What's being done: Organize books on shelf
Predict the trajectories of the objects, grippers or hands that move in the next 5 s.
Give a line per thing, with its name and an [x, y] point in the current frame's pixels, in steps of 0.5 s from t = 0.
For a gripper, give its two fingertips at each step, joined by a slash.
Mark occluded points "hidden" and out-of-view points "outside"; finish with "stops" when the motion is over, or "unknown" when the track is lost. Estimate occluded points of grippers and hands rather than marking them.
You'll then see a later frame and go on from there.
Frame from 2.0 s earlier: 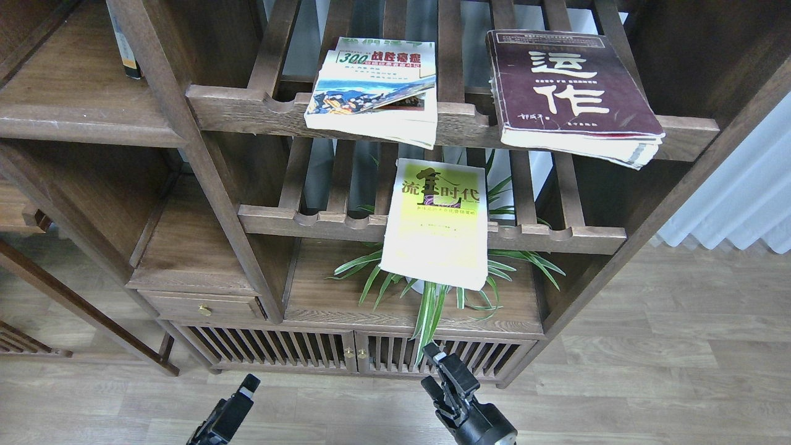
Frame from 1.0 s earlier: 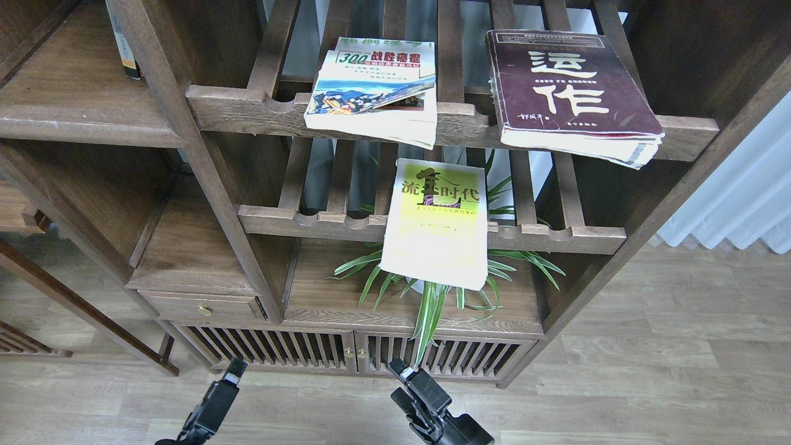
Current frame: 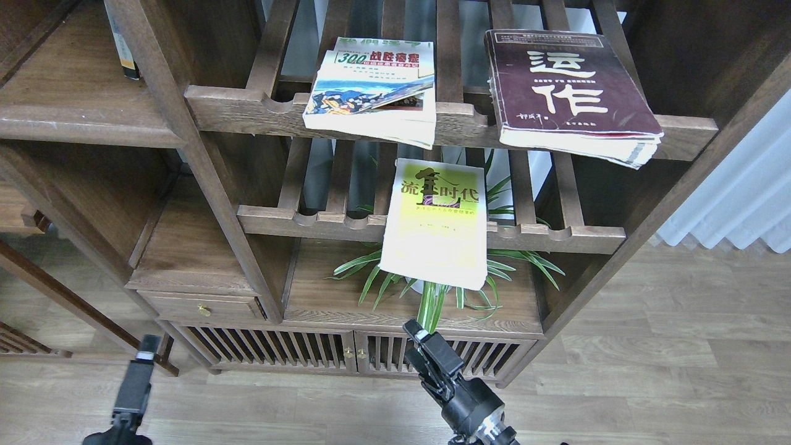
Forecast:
yellow-green book: [436, 224] [438, 222] [441, 219] [441, 221] [432, 233] [432, 295] [415, 353] [371, 384] [335, 416] [321, 439] [319, 438]
robot's left gripper: [118, 337]/[183, 347] [108, 350]/[173, 359] [99, 350]/[165, 358] [114, 351]/[178, 360] [135, 355]/[195, 369] [159, 366]/[216, 382] [169, 372]/[224, 390] [205, 404]/[257, 422] [245, 401]/[290, 422] [289, 422]/[294, 425] [291, 433]/[294, 435]
robot's right gripper: [431, 308]/[390, 338] [427, 269]/[387, 297] [439, 255]/[422, 263] [435, 275]/[433, 275] [426, 289]/[425, 289] [425, 363]/[425, 364] [420, 396]/[419, 397] [362, 434]/[360, 435] outside outside outside

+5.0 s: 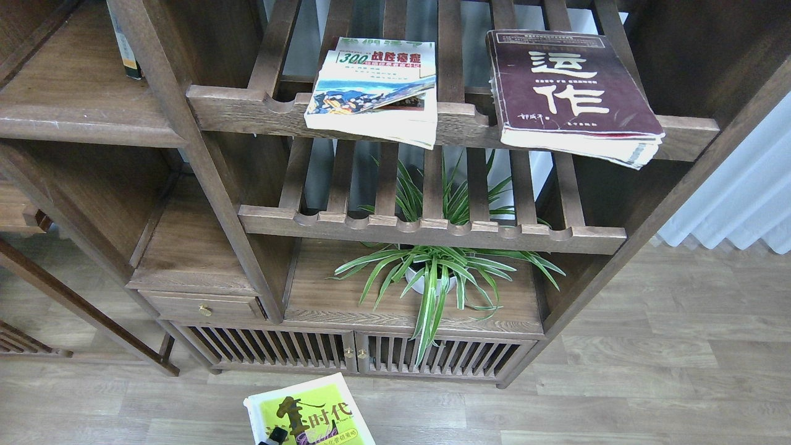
yellow-green book: [319, 438] [309, 440] [260, 431] [154, 384] [78, 355] [6, 300] [2, 257] hidden hidden hidden hidden
robot's left gripper: [291, 433]/[294, 435] [275, 444]/outside [236, 412]/[239, 413] [132, 365]/[138, 366] [39, 343]/[46, 344] outside outside outside outside outside outside
robot's right gripper: outside outside outside [378, 441]/outside [392, 438]/outside [404, 444]/outside [408, 437]/outside stops

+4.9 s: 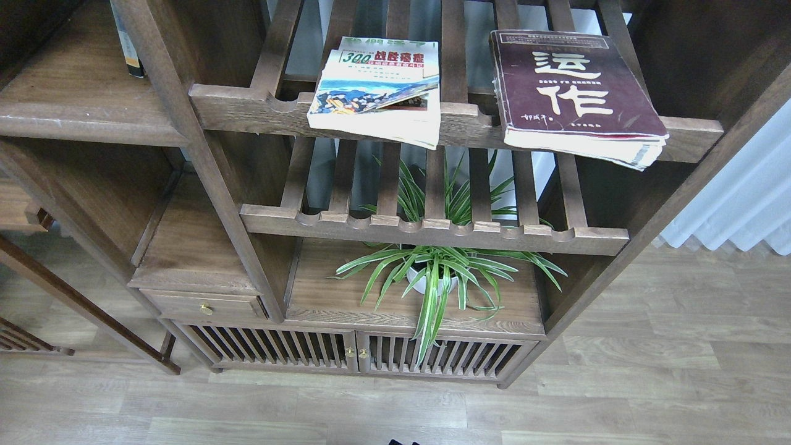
yellow-green book: hidden hidden hidden [63, 28] [84, 37] stops
robot's left gripper: outside outside outside outside outside outside outside/[18, 126] outside/[74, 208] [14, 183]/[88, 222] stops
robot's right gripper: [413, 439]/outside [416, 436]/outside [414, 432]/outside [413, 427]/outside [425, 411]/outside [424, 398]/[388, 432] [431, 342]/[392, 370] [486, 288]/[445, 315] [523, 217]/[478, 247] [560, 151]/[505, 185] [582, 127]/[521, 160]

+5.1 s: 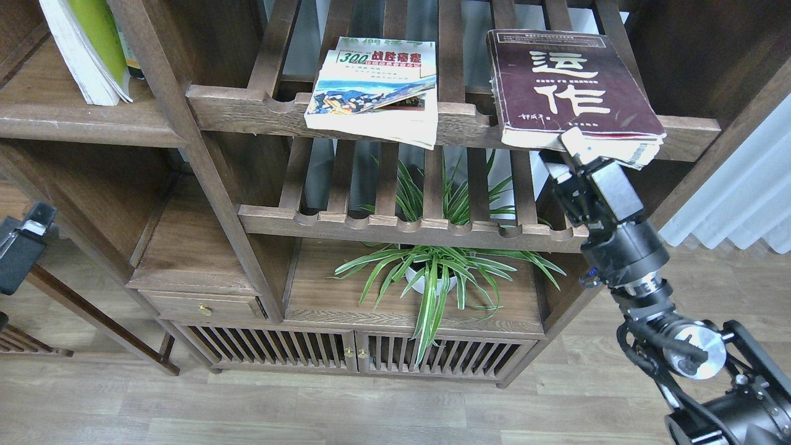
maroon book: [573, 94] [573, 94] [574, 93] [575, 81] [567, 158] [538, 234] [470, 348] [426, 386] [366, 381] [345, 372] [346, 372]
robot's left gripper: [12, 186]/[86, 224] [12, 186]/[86, 225] [12, 186]/[86, 224] [10, 189]/[84, 227] [22, 200]/[92, 236] [48, 215]/[113, 251] [119, 259]/[175, 293] [203, 325]/[247, 360] [253, 362]/[298, 391] [266, 365]/[309, 389] [288, 351]/[322, 368]
robot's right gripper: [587, 122]/[525, 155] [598, 104]/[536, 136] [588, 105]/[554, 121] [567, 134]/[564, 135] [550, 246]/[548, 247] [518, 318]/[515, 319] [470, 384]/[468, 386] [436, 418]/[433, 419] [363, 417]/[361, 419] [346, 417]/[344, 420] [351, 424]/[349, 427]

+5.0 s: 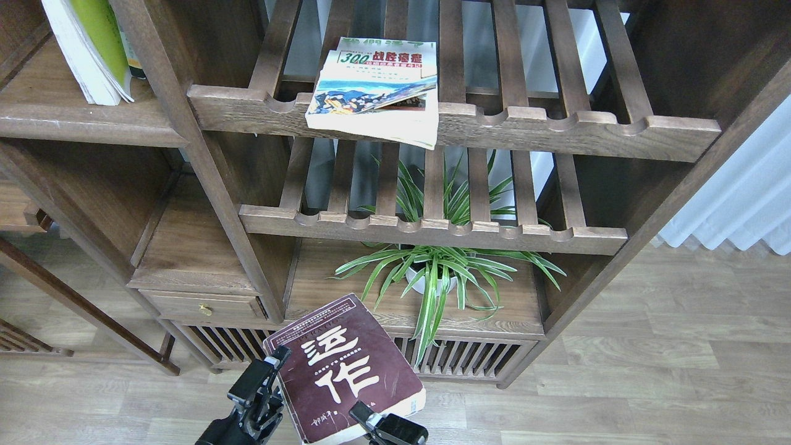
maroon book: [346, 372] [347, 373] [347, 373] [313, 360] [152, 309] [32, 254] [4, 125] [3, 70] [3, 22] [10, 8] [14, 3]
robot's left gripper: [289, 351]/[322, 368] [305, 354]/[324, 364] [318, 357]/[320, 359] [265, 330]/[268, 331] [122, 284]/[127, 286] outside outside outside outside outside outside
robot's right gripper: [351, 424]/[349, 427] [353, 429]/[351, 431] [355, 430]/[351, 434] [383, 422]/outside outside outside outside outside outside stops

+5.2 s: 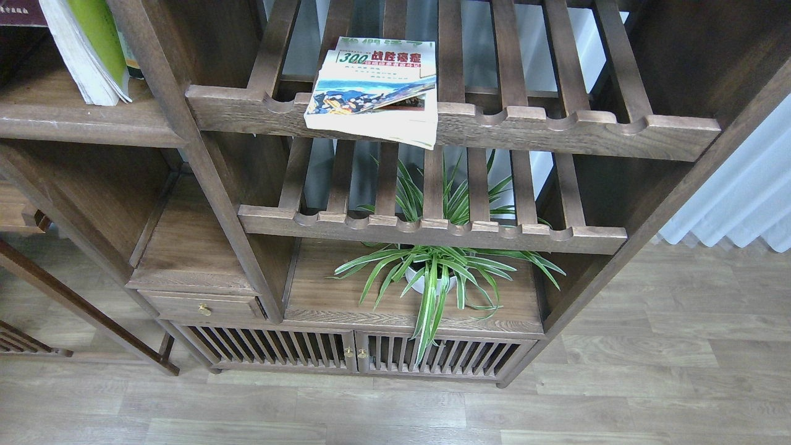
maroon book: [15, 4] [25, 29] [38, 56] stops
robot's left gripper: outside outside outside outside/[34, 26] [49, 122]/[101, 166] [86, 216]/[147, 255] [73, 287]/[130, 319] [72, 293]/[129, 325] [74, 296]/[130, 327] [76, 300]/[132, 332] [78, 304]/[133, 335]
robot's right gripper: outside outside outside outside [400, 440]/outside [374, 364]/[338, 412] [365, 270]/[321, 317] [357, 175]/[302, 228] [366, 135]/[311, 184] [365, 113]/[310, 163] [369, 92]/[314, 142]

